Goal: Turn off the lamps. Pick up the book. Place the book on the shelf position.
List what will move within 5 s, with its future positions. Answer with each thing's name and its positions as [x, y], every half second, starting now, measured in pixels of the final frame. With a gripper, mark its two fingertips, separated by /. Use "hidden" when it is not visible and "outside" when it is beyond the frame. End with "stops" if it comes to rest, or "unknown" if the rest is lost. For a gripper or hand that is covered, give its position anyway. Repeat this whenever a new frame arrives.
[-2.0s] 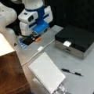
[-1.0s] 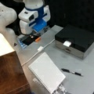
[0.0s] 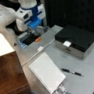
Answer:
gripper: [30, 32]/[39, 26] [31, 32]/[40, 26] [33, 34]/[40, 29] [33, 36]/[40, 31] [34, 36]/[41, 31] [37, 36]/[40, 34] [39, 37]/[39, 37] [40, 40]/[40, 40] [41, 41]/[41, 41] [42, 43]/[42, 43] [42, 46]/[42, 46]

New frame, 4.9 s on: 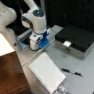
gripper: [42, 46]/[42, 46] [43, 47]/[43, 47] [43, 46]/[43, 46] [41, 43]/[41, 43] [41, 40]/[41, 40] [40, 38]/[40, 38] [39, 37]/[39, 37] [37, 38]/[42, 34] [36, 36]/[44, 30] [37, 34]/[45, 28] [40, 34]/[49, 28]

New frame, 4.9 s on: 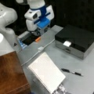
gripper: [39, 33]/[48, 27] [45, 35]/[53, 29] [45, 36]/[54, 30] [47, 40]/[57, 33] [52, 43]/[61, 35] [55, 50]/[64, 43] [54, 53]/[62, 48] [53, 52]/[59, 50] [51, 53]/[54, 54] [48, 52]/[49, 54] [48, 53]/[47, 55]

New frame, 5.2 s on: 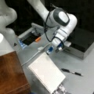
white spiral notebook: [47, 72] [47, 72] [47, 72] [47, 72] [48, 73] [48, 73] [51, 71] [54, 67] [55, 62] [53, 56] [49, 47]
gripper: [48, 53]/[46, 55] [47, 55]/[45, 57] [46, 56]/[44, 58] [46, 58]/[44, 60] [45, 59]/[45, 59] [46, 59]/[46, 59] [49, 57]/[49, 57] [53, 51]/[52, 52] [55, 45]/[54, 45] [54, 38]/[53, 39] [51, 30]/[50, 30]

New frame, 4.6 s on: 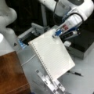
white spiral notebook: [53, 54] [47, 45] [43, 38] [39, 36] [31, 37] [15, 40] [4, 43] [1, 47] [0, 50] [0, 52] [1, 56]
gripper: [53, 37]/[53, 37] [50, 28]/[50, 28] [48, 20]/[48, 21] [45, 19]/[45, 19] [39, 20]/[39, 21] [21, 23]/[21, 23] [10, 26]/[10, 27] [6, 31]/[6, 31] [3, 34]/[4, 34] [2, 35]/[3, 35] [2, 37]/[2, 37]

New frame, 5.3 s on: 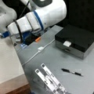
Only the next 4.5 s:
gripper: [1, 37]/[2, 37] [0, 36]/[4, 37] [2, 30]/[8, 31] [11, 24]/[19, 23] [26, 21]/[34, 19] [40, 22]/[47, 19] [45, 26]/[53, 20] [49, 31]/[57, 24] [51, 37]/[58, 30] [50, 39]/[58, 32]

